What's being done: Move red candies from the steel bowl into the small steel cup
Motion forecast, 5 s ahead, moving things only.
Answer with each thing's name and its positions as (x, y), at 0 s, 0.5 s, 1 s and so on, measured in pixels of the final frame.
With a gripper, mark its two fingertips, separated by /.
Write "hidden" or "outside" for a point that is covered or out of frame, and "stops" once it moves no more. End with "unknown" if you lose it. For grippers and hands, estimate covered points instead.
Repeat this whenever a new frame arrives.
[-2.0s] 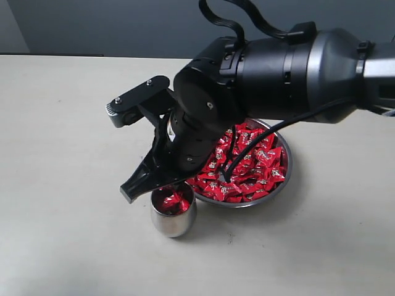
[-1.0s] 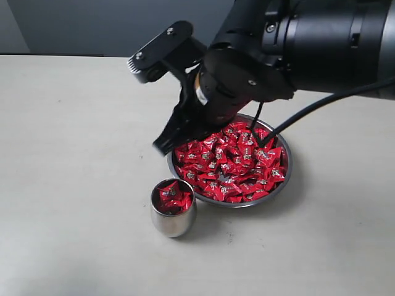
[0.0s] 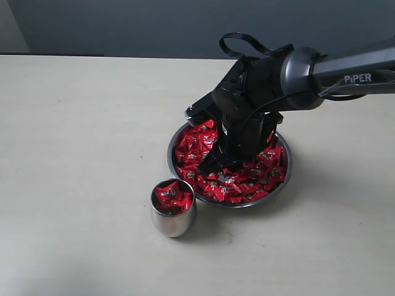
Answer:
red wrapped candy: (238, 177) (238, 177) (238, 177) (239, 177) hidden hidden hidden (179, 166) (177, 178) (174, 191) (173, 196)
robot's right gripper: (231, 168)/(246, 157) (232, 172)/(247, 160) (234, 178)/(248, 166) (238, 174)/(245, 168) (240, 148)/(240, 148) (240, 145)/(240, 145) (227, 134)/(227, 134) (180, 162)/(180, 162) (174, 175)/(174, 174) (170, 192)/(170, 192) (169, 194)/(169, 194)

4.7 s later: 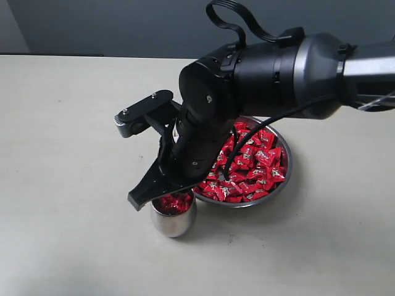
robot's right gripper: (169, 192)/(170, 192) (161, 201)/(173, 191) (157, 198)/(173, 186) (185, 145)/(199, 133) (234, 126)/(249, 118) (225, 148)/(250, 145) (228, 141)/(254, 143) (241, 140)/(266, 145) (236, 130)/(261, 134) (232, 145)/(257, 150) (236, 158)/(260, 162)

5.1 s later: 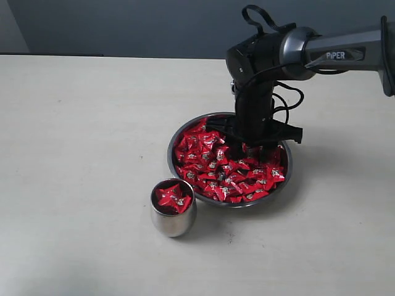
red wrapped candy: (251, 150) (252, 143) (251, 132) (238, 127) (197, 149) (175, 173) (176, 188) (175, 190) (175, 193) stops
robot's right gripper: (239, 156)/(264, 159) (247, 157)/(257, 158) (247, 143)/(257, 144) (231, 126)/(242, 126) (175, 151)/(187, 149) (166, 177)/(179, 173) (164, 190)/(177, 185) (161, 193)/(174, 188) (160, 201)/(173, 196) (159, 201)/(171, 196) (159, 205)/(179, 196)

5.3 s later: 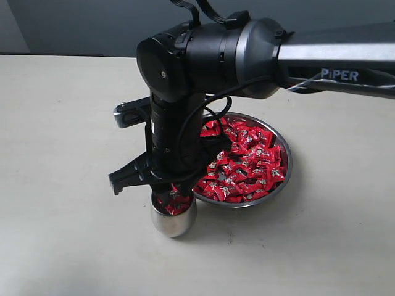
robot's right gripper: (159, 205)/(180, 196) (154, 209)/(188, 194) (160, 140)/(195, 123) (231, 79)/(264, 59) (278, 70)/(311, 55) (332, 51)/(332, 51) outside outside outside outside outside

